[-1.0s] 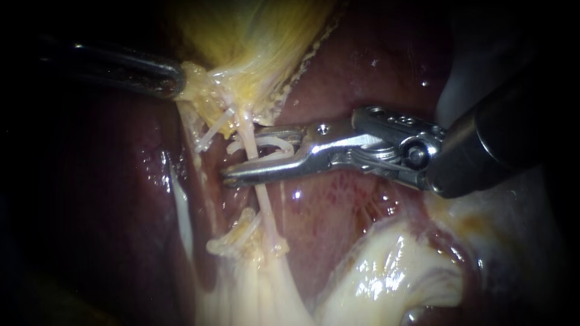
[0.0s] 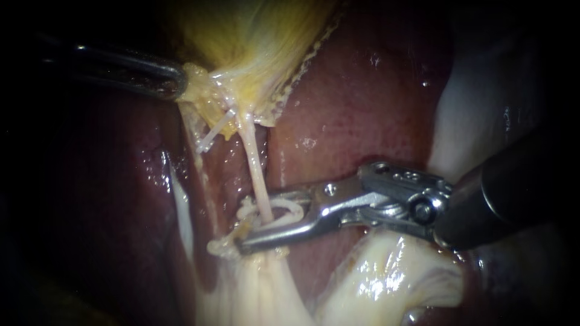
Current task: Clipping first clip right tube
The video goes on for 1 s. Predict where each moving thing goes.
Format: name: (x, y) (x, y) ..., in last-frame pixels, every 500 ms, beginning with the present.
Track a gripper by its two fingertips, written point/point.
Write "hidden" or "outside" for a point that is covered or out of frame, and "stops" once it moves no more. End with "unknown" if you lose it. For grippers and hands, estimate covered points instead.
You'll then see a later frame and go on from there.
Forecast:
white plastic surgical clip: (269, 216) (267, 235) (267, 232)
right gripper: (238, 246)/(245, 205) (236, 263)/(239, 232) (235, 253)/(237, 237)

